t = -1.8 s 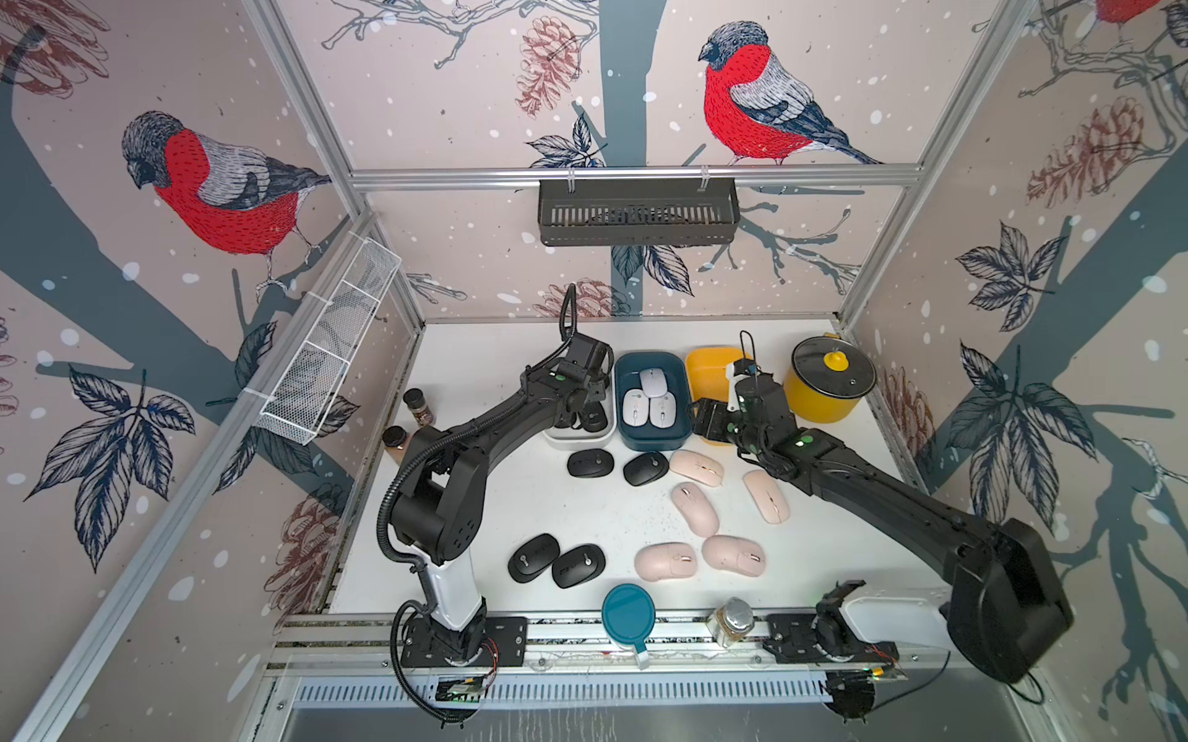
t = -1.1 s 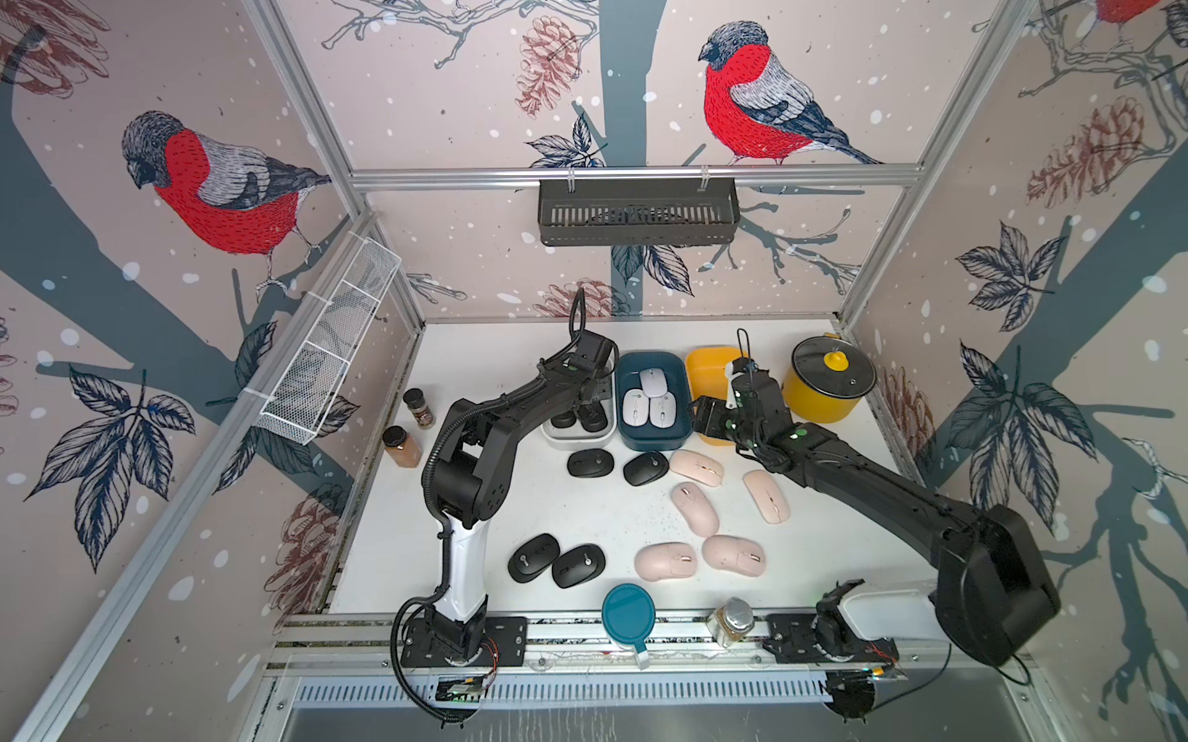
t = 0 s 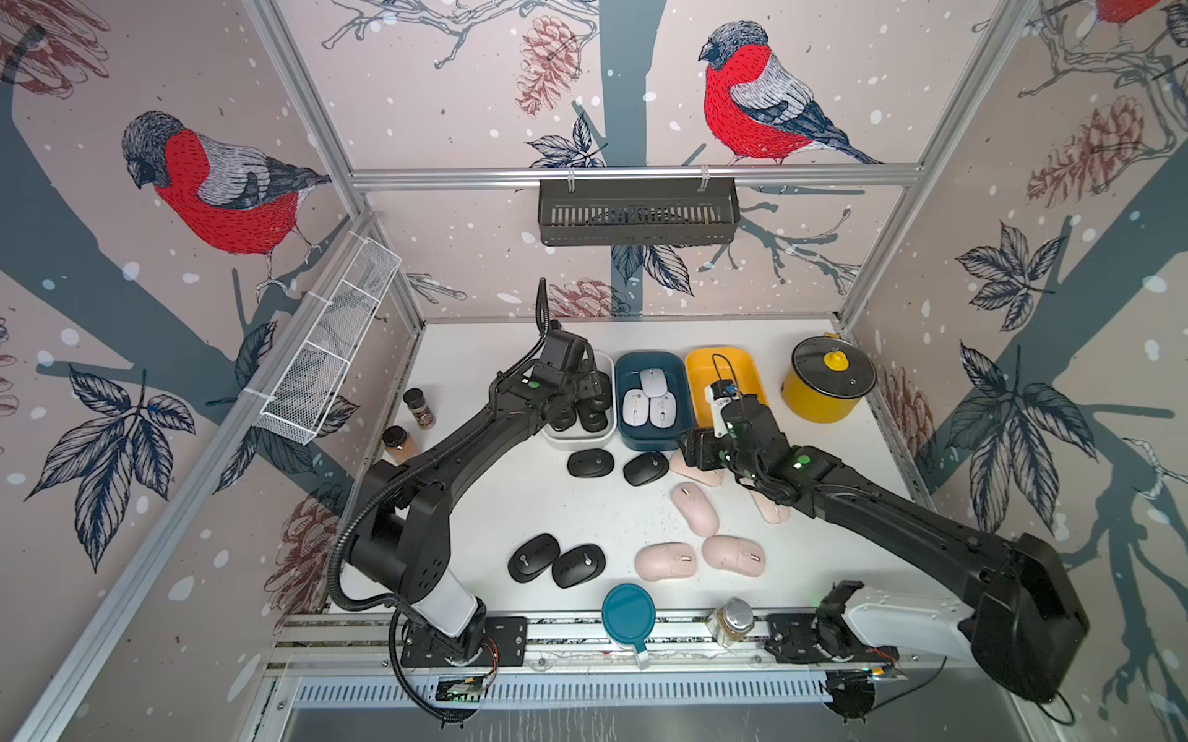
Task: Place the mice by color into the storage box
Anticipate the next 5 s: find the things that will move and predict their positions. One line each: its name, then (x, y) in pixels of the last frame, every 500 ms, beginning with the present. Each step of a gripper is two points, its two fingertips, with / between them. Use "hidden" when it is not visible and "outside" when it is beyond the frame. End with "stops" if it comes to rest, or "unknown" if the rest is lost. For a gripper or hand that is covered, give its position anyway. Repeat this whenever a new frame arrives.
pink mouse: (694, 508) (694, 508) (694, 508) (694, 508) (693, 508) (692, 508) hidden hidden (734, 420) (738, 400) (730, 398)
robot's left gripper: (558, 380)/(592, 372) (540, 405)/(576, 398) (541, 408)/(576, 402) (544, 414)/(579, 409) (545, 419)/(579, 413) (545, 420)/(580, 414) (547, 412)/(582, 407) (562, 396)/(596, 398) (583, 404)/(616, 413) stops
robot's right gripper: (678, 437)/(710, 434) (677, 484)/(709, 474) (678, 502)/(710, 491) (678, 508)/(710, 496) (677, 516)/(708, 503) (681, 513)/(707, 503) (679, 496)/(703, 488) (686, 464)/(711, 462) (725, 424)/(751, 428) (725, 398)/(749, 402) (715, 400)/(739, 403)

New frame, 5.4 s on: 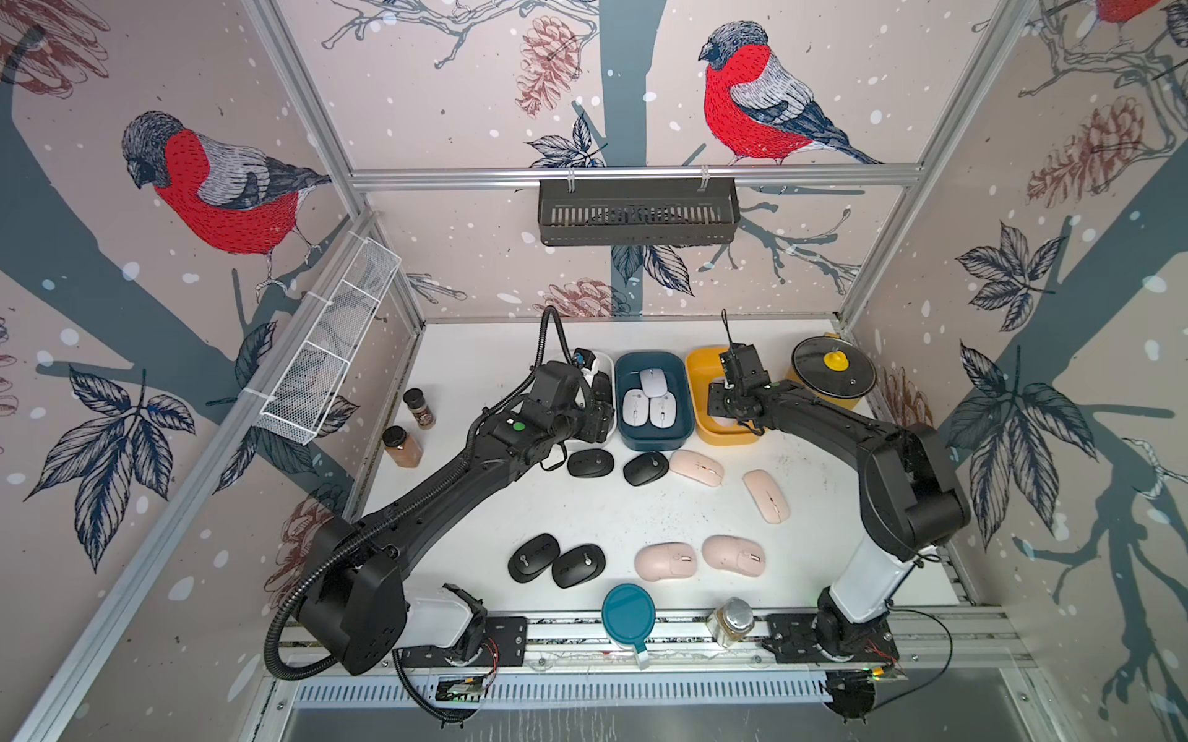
pink mouse: (765, 495) (765, 495) (765, 495) (765, 495) (765, 495) (765, 495) (765, 495) (762, 492) (757, 487) (752, 482) (755, 446)
robot's right gripper: (711, 400)/(735, 402) (704, 398)/(728, 399) (701, 399)/(727, 401) (707, 378)/(737, 381) (737, 427)/(771, 431) (750, 470)/(787, 481) (749, 479)/(785, 491) (729, 485)/(765, 494) (731, 491)/(761, 496) (732, 478)/(759, 483) (743, 444)/(770, 450)

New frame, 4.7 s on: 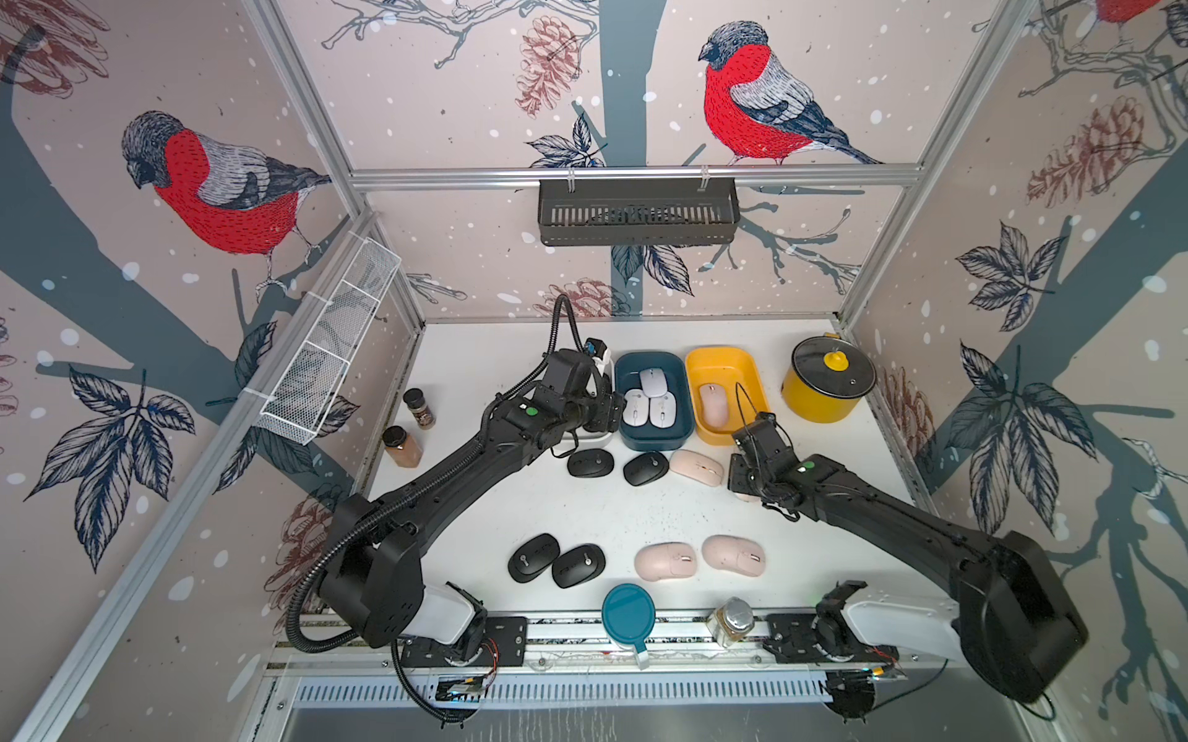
pink mouse: (750, 480) (758, 423) (749, 397) (742, 390) (742, 393) stops
robot's right gripper: (733, 470)/(760, 475) (746, 427)/(774, 432) (737, 395)/(765, 397) (734, 387)/(760, 389) (734, 387)/(760, 389) (728, 392)/(753, 393) (725, 397)/(750, 397) (723, 396)/(750, 396) (726, 387)/(753, 388) (719, 409)/(750, 407) (692, 457)/(723, 449)

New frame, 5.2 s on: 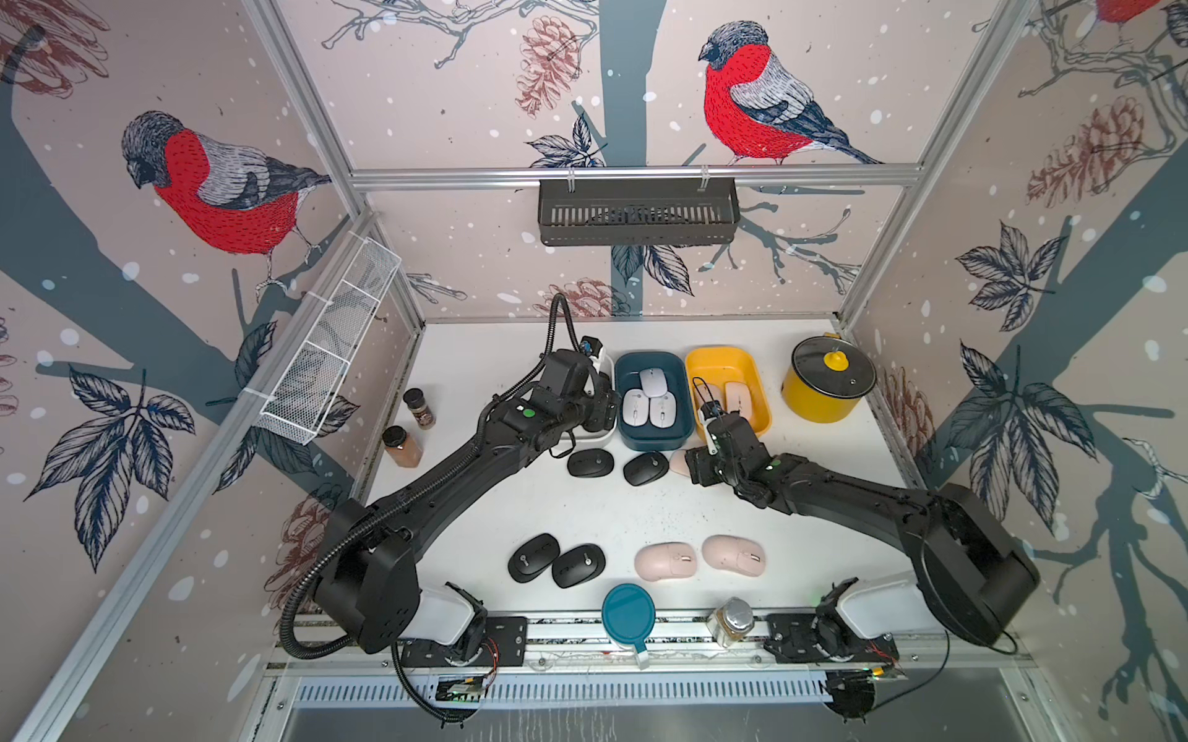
pink mouse: (696, 467) (694, 469) (691, 470) (689, 471) (685, 473) (686, 473) (698, 454) (722, 408) (730, 383) stops
robot's right gripper: (687, 458)/(718, 450) (684, 463)/(715, 456) (675, 481)/(704, 471) (672, 478)/(703, 468) (671, 479)/(699, 470) (672, 480)/(697, 472) (682, 475)/(707, 468) (711, 421)/(738, 420) (721, 382)/(747, 384) stops

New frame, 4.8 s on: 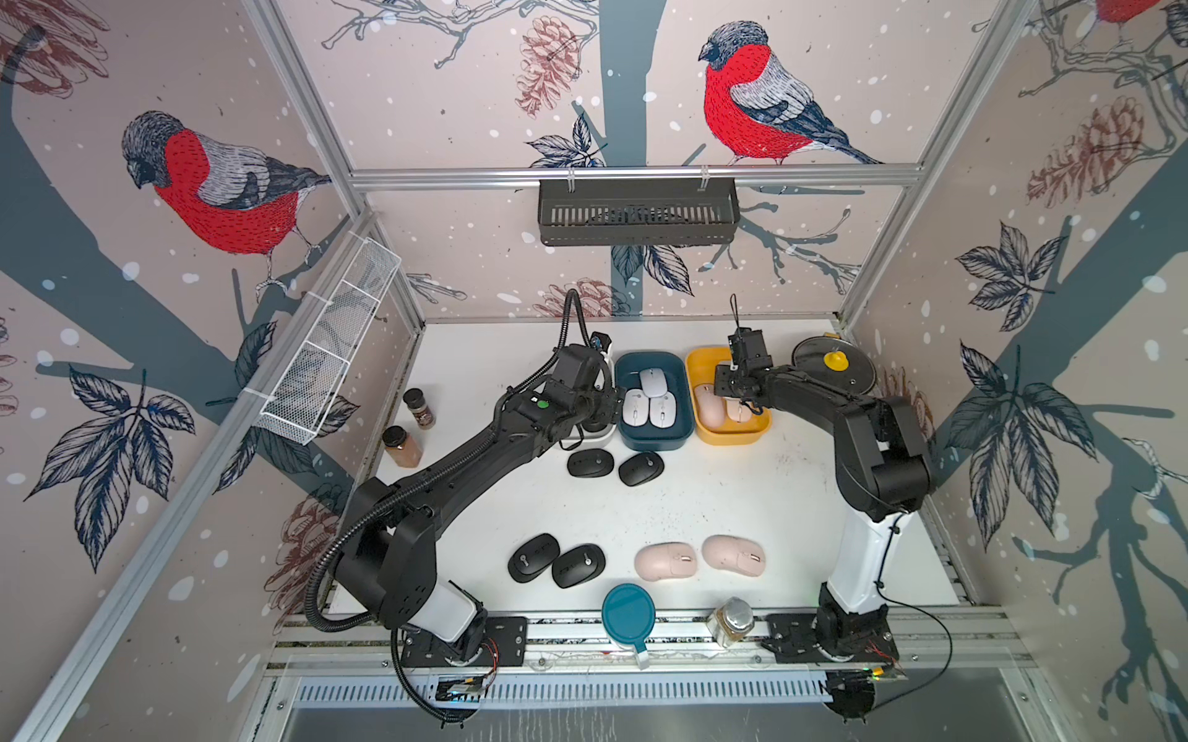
robot's right gripper: (718, 380)/(741, 382) (712, 377)/(735, 379) (709, 377)/(736, 378) (700, 389)/(731, 387) (679, 463)/(709, 451) (656, 536)/(682, 511) (647, 559)/(668, 529) (641, 565)/(661, 534) (648, 573)/(669, 541) stops

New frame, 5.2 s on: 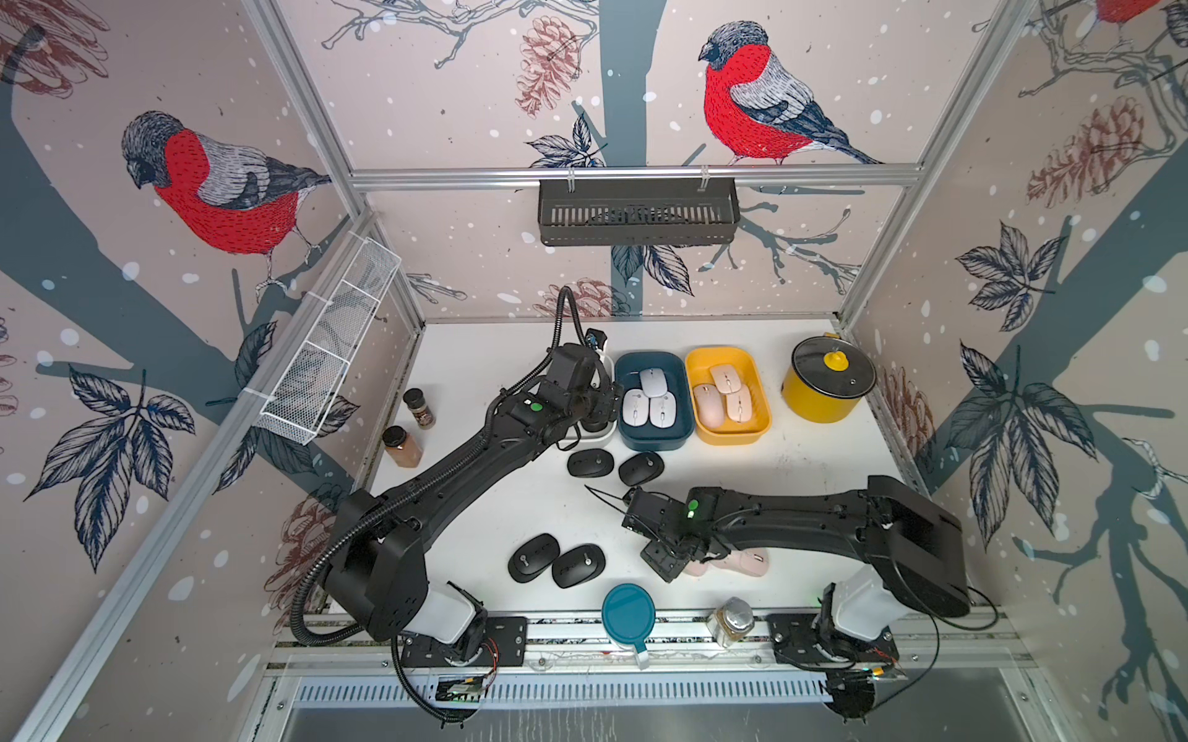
pink mouse: (681, 558) (682, 559) (683, 558) (685, 539) (702, 466) (725, 406) (731, 384) (726, 376) (719, 373) stops
robot's right gripper: (657, 561)/(682, 532) (660, 564)/(685, 534) (667, 569)/(692, 541) (664, 539)/(685, 521) (679, 476)/(705, 467) (722, 404)/(750, 403) (721, 386)/(748, 386) (719, 381)/(745, 380) (714, 377)/(739, 376) (707, 373)/(732, 372) (700, 373)/(725, 372)

